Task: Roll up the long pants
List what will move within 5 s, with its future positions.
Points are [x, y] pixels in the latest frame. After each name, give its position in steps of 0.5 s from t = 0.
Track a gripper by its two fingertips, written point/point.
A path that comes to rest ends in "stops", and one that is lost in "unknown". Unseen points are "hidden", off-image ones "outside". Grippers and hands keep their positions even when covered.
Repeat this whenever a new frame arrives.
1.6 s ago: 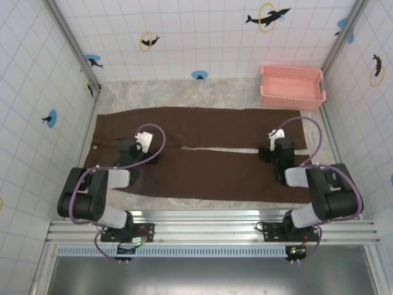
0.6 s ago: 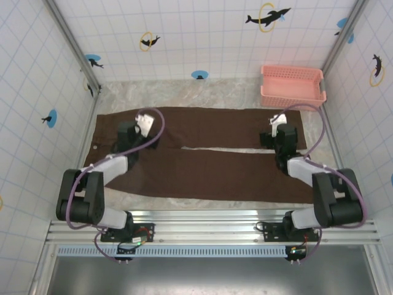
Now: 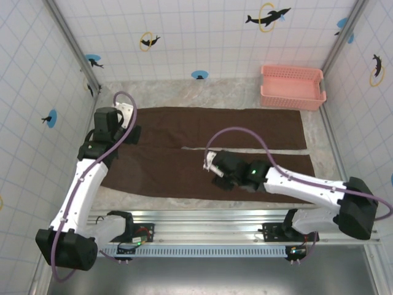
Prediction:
brown long pants: [196, 154] [196, 154] [196, 154] [197, 152] [197, 149] [199, 147] [199, 145] [201, 141] [200, 136] stops
robot's left gripper: [112, 119]/[136, 126] [105, 124]/[130, 130] [109, 123]/[132, 131] [143, 139]/[156, 156] [154, 148]/[164, 168] [159, 154]/[166, 173] [164, 160]/[164, 160] [155, 121]/[155, 121] [160, 114]/[160, 114] [160, 107]/[162, 112] [154, 102]/[164, 118]
robot's right gripper: [216, 177]/[225, 161] [221, 204]/[226, 189] [217, 198]/[218, 197] [219, 183]/[219, 183] [215, 161]/[215, 161] [221, 150]/[221, 150] [223, 147]/[223, 147] [218, 127]/[218, 127] [217, 109]/[217, 109] [220, 108]/[230, 102] [230, 158]/[240, 149]

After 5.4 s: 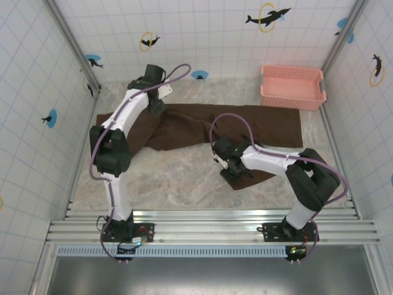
brown long pants: [200, 135] [199, 134] [195, 131] [195, 129] stops
robot's left gripper: [144, 93]/[156, 109] [138, 112]/[151, 128] [133, 110]/[147, 126] [131, 112]/[146, 128] [121, 129]/[136, 144] [122, 148]/[134, 160] [119, 158]/[124, 163] [115, 153]/[115, 154] [100, 118]/[100, 118] [94, 109]/[106, 113] [98, 118]/[118, 124]
robot's right gripper: [228, 180]/[237, 172] [231, 180]/[233, 179] [278, 133]/[278, 133] [285, 113]/[286, 113] [283, 100]/[293, 99] [285, 94]/[295, 94] [282, 103]/[292, 103] [278, 103]/[288, 103] [267, 113]/[276, 112] [280, 121]/[291, 121] [289, 136]/[298, 138]

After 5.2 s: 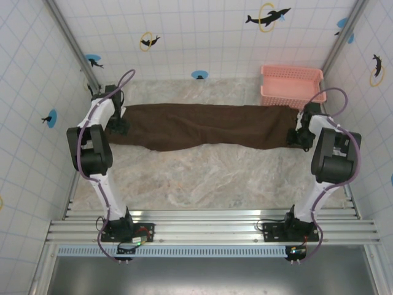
brown long pants: [196, 126] [196, 126] [198, 127] [200, 128] [201, 129] [201, 129] [201, 129] [205, 133] [213, 140] [217, 149] [207, 151]
robot's left gripper: [102, 129]/[122, 135] [103, 131]/[122, 136] [103, 134]/[122, 140] [103, 140]/[122, 146] [103, 142]/[122, 147] [119, 134]/[139, 140] [176, 123]/[193, 129] [179, 134]/[197, 139] [200, 148]/[218, 153] [215, 149]/[233, 150] [125, 145]/[145, 138]
robot's right gripper: [287, 144]/[295, 146] [289, 143]/[296, 146] [298, 145]/[298, 145] [309, 148]/[310, 149] [307, 151]/[317, 159] [306, 140]/[312, 147] [306, 142]/[307, 143] [317, 130]/[318, 131] [328, 113]/[329, 114] [303, 102]/[305, 103] [230, 105]/[231, 105]

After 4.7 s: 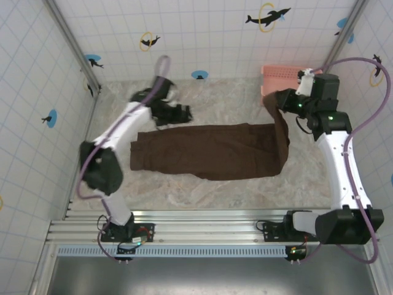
brown long pants: [214, 150] [203, 152] [192, 152] [190, 152] [190, 152] [189, 152] [188, 151] [188, 151] [188, 151] [186, 152] [181, 154]
robot's left gripper: [175, 123]/[194, 121] [121, 160]/[141, 154] [125, 164]/[141, 154] [120, 167]/[137, 157] [105, 152]/[125, 142] [112, 151]/[130, 140] [114, 153]/[132, 143] stops
robot's right gripper: [277, 94]/[279, 95] [198, 117]/[200, 117] [154, 121]/[156, 121] [135, 153]/[142, 151] [159, 112]/[167, 110] [171, 143]/[177, 142] [160, 140]/[166, 140] [154, 137]/[160, 137] [168, 129]/[174, 129] [166, 139]/[172, 139] [158, 146]/[160, 146]

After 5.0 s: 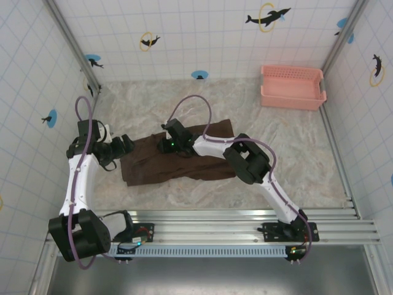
brown long pants: [181, 154] [181, 154] [181, 154] [181, 154] [183, 153] [183, 150] [198, 142] [204, 140] [203, 140] stops
robot's left gripper: [116, 155]/[134, 144] [115, 155]/[133, 144] [113, 153]/[132, 143] [122, 165]/[140, 155] [140, 171]/[159, 165] [143, 164]/[162, 158] [166, 128]/[183, 121] [193, 106]/[206, 97] [148, 102]/[168, 99] [139, 131]/[160, 132] [132, 142]/[154, 144]
robot's right gripper: [158, 146]/[160, 146] [154, 149]/[154, 149] [126, 142]/[132, 142] [182, 115]/[191, 114] [225, 146]/[235, 144] [230, 153]/[232, 153] [225, 172]/[228, 172] [193, 182]/[203, 179] [205, 174]/[218, 160] [225, 189]/[227, 171] [222, 187]/[222, 172]

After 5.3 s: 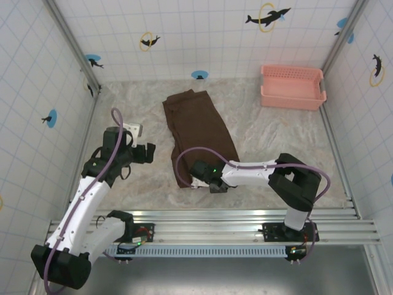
brown long pants: [200, 140] [197, 142] [194, 144] [193, 143] [193, 142] [193, 141] [194, 136] [195, 135] [195, 136] [195, 141] [196, 146]
robot's left gripper: [132, 144]/[154, 147] [130, 150]/[152, 153] [134, 150]/[155, 154] [163, 159]/[169, 162] [172, 171]/[172, 171] [177, 170]/[177, 170] [183, 163]/[183, 163] [183, 163]/[183, 163] [183, 163]/[183, 163] [157, 138]/[169, 144] [151, 147]/[163, 153]
robot's right gripper: [219, 180]/[218, 176] [205, 187]/[205, 186] [196, 174]/[196, 173] [193, 168]/[194, 167] [193, 166]/[194, 165] [193, 163]/[196, 161] [206, 168]/[209, 154] [208, 176]/[208, 163] [204, 166]/[204, 164] [197, 171]/[197, 169] [197, 169]/[198, 168]

